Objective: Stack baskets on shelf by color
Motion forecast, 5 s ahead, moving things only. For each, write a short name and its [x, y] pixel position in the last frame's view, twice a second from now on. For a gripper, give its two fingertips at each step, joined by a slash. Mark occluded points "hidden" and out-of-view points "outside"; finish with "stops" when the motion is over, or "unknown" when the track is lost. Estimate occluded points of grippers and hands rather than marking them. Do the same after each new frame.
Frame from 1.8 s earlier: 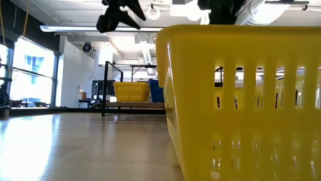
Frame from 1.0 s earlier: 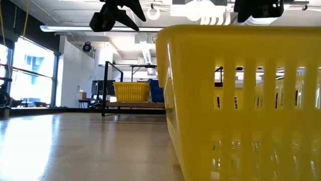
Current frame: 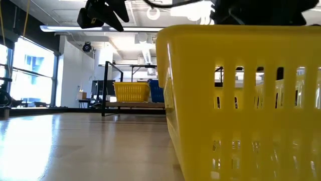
yellow plastic basket: [246, 103] [251, 105] [237, 91] [178, 69] [141, 54] [136, 47] [131, 40] [126, 37] [124, 35] [125, 35] [125, 40]
robot's left gripper: [123, 32]/[127, 24] [119, 26]/[122, 18] [115, 22]/[118, 13] [110, 14]/[109, 3] [112, 9]/[106, 2] [114, 26]/[109, 24] [117, 29]/[114, 31] [119, 45]/[116, 48] [118, 48]/[117, 49] [114, 38]/[114, 38] [121, 41]/[121, 41]
robot's right gripper: [254, 85]/[268, 95] [255, 135]/[267, 138] [215, 121]/[215, 121] [173, 77]/[173, 77] [160, 62]/[160, 62] [156, 56]/[156, 56] [154, 46]/[154, 46] [150, 43]/[150, 43] [149, 42]/[149, 42] [148, 42]/[153, 45] [157, 27]/[163, 33]

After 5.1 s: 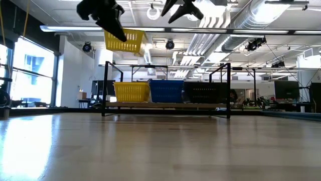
yellow plastic basket: [125, 41] [136, 54] [136, 69] [135, 76] [132, 87] [131, 90] stops
robot's left gripper: [126, 40]/[126, 40] [135, 52]/[135, 52] [135, 67]/[135, 67] [134, 76]/[134, 76] [134, 76]/[134, 76] [136, 64]/[136, 63] [124, 40]/[123, 36] [104, 41]/[101, 35] [94, 41]/[90, 35] [94, 52]/[92, 45] [95, 59]/[94, 53]
robot's right gripper: [161, 23]/[167, 29] [172, 16]/[177, 21] [175, 20]/[180, 24] [175, 20]/[180, 24] [175, 20]/[180, 24] [175, 20]/[179, 24] [173, 16]/[177, 21] [170, 11]/[175, 17] outside outside [239, 21]/[240, 28]

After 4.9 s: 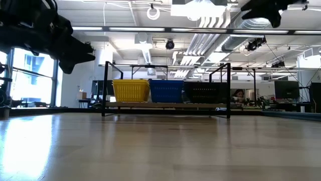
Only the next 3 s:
robot's right gripper: [237, 14]/[238, 21] [244, 43]/[244, 49] [247, 59]/[245, 65] stops

